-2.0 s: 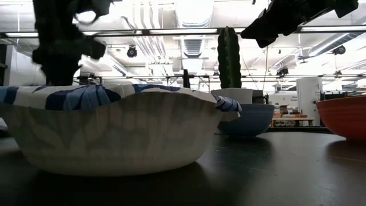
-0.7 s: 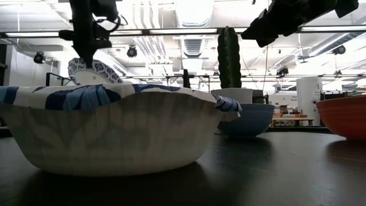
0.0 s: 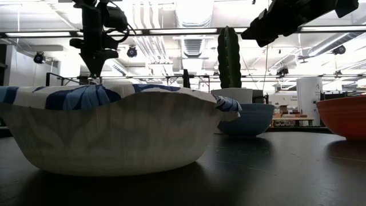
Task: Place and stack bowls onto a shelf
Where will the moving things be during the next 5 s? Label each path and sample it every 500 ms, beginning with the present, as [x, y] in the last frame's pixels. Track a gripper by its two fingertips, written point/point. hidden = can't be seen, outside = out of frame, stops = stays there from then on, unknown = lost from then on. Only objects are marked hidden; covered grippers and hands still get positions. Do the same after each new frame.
blue-patterned paper bowl: [113, 128] [113, 128] [113, 128] [113, 128] [113, 128] [113, 128] [109, 116] [113, 73] [111, 62] [100, 82] [98, 97]
left gripper: [95, 78]/[100, 77] [96, 64]/[104, 63] [95, 53]/[101, 45] [115, 74]/[120, 65] [122, 99]/[128, 88] [111, 119]/[117, 110] [116, 96]/[120, 92] [111, 55]/[115, 52] [99, 49]/[102, 47] [90, 66]/[93, 64] [90, 68]/[96, 69]
right gripper: [242, 39]/[241, 35] [242, 39]/[241, 35] [237, 38]/[236, 35] [238, 39]/[236, 36] [238, 39]/[237, 36] [239, 41]/[238, 37] [240, 42]/[238, 38] [240, 43]/[238, 39] [239, 48]/[238, 44] [238, 56]/[236, 52] [238, 57]/[236, 53]

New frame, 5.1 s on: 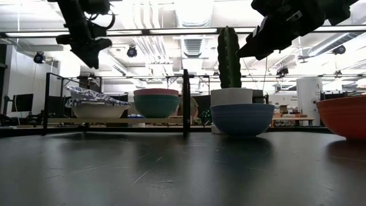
blue-patterned paper bowl: [98, 100] [98, 100] [98, 101] [98, 103] [98, 104] [98, 106] [98, 106] [99, 107] stops
left gripper: [91, 68]/[97, 69] [76, 71]/[80, 70] [80, 83]/[83, 82] [83, 94]/[86, 93] [76, 94]/[79, 92] [72, 93]/[74, 91] [78, 93]/[81, 91] [84, 99]/[86, 98] [84, 102]/[86, 102] [124, 58]/[127, 56] [132, 49]/[135, 46]
right gripper: [238, 57]/[236, 53] [238, 57]/[236, 53] [238, 58]/[236, 54] [238, 60]/[236, 55] [238, 60]/[236, 55] [238, 60]/[236, 56] [238, 61]/[237, 57] [239, 61]/[237, 57] [239, 62]/[238, 58] [235, 50]/[233, 45] [233, 60]/[232, 55]

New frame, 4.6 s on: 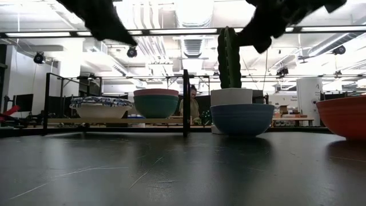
blue bowl: [242, 120] [242, 120] [242, 120] [242, 120] [242, 120] [235, 93] [207, 24] [165, 24] [161, 56] [160, 76] [154, 91]
left gripper: [134, 46]/[137, 44] [131, 49]/[134, 46] [128, 53]/[131, 49] [127, 55]/[129, 51] [127, 55]/[130, 51] [117, 63]/[120, 60] [113, 54]/[115, 50] [111, 48]/[113, 44] [109, 52]/[112, 48] stops
right gripper: [234, 46]/[232, 42] [232, 63]/[232, 58] [231, 80]/[232, 75] [230, 100]/[231, 95] [229, 124]/[231, 119] [231, 93]/[232, 87] [202, 15]/[206, 11] [155, 20]/[156, 15] [149, 56]/[148, 50] [150, 65]/[149, 54] [148, 72]/[147, 50]

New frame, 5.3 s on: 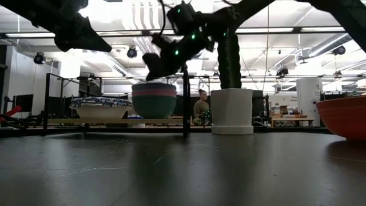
left gripper: [109, 52]/[112, 48] [123, 50]/[125, 46] [137, 47]/[139, 44] [150, 45]/[153, 42] [154, 53]/[157, 51] [158, 62]/[160, 60] [162, 70]/[164, 68] [142, 41]/[147, 38] [59, 50]/[72, 49] outside outside
right gripper: [147, 80]/[143, 56] [166, 66]/[163, 48] [185, 51]/[183, 41] [205, 37]/[203, 33] [208, 43]/[206, 39] [210, 49]/[209, 46] [213, 55]/[212, 52] [214, 58]/[213, 54] [216, 61]/[214, 58] stops

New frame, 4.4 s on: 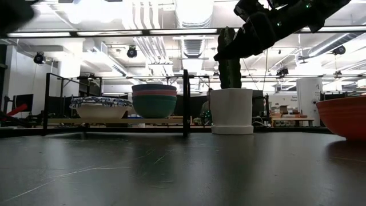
blue-patterned paper bowl: hidden hidden hidden hidden [49, 24] [95, 20] [120, 32] [110, 57] [100, 81] [97, 94] [99, 100]
left gripper: outside outside outside outside outside outside outside [102, 54]/[104, 51] [97, 75]/[98, 72] [99, 77]/[102, 74] [108, 65]/[112, 61]
right gripper: [216, 61]/[214, 57] [216, 61]/[214, 57] [216, 61]/[214, 58] [220, 61]/[218, 57] [228, 62]/[231, 50] [238, 54]/[242, 40] [245, 48]/[247, 37] [250, 50]/[251, 39] [249, 49]/[252, 39] [250, 53]/[253, 41] [251, 60]/[256, 45]

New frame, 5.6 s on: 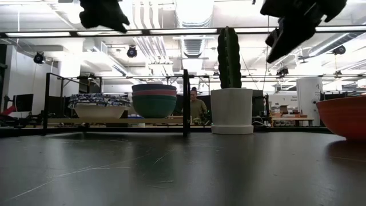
orange bowl: [356, 118] [356, 118] [356, 118] [356, 118] [356, 118] [342, 117] [241, 49] [177, 20] [166, 51] [156, 81] [154, 88]
left gripper: [125, 33]/[129, 24] [134, 16]/[137, 4] [136, 23]/[141, 13] [128, 9]/[131, 1] [124, 10]/[128, 1] [122, 13]/[128, 3] [121, 14]/[126, 4] [120, 13]/[125, 3] [119, 10]/[124, 2] [117, 6]/[122, 1] [117, 6]/[122, 1]
right gripper: [268, 63]/[266, 42] [322, 73]/[312, 51] [347, 58]/[333, 45] [345, 67]/[336, 58] [335, 105]/[332, 98] [340, 109]/[336, 104] outside outside outside [158, 68]/[165, 44] [152, 69]/[157, 44]

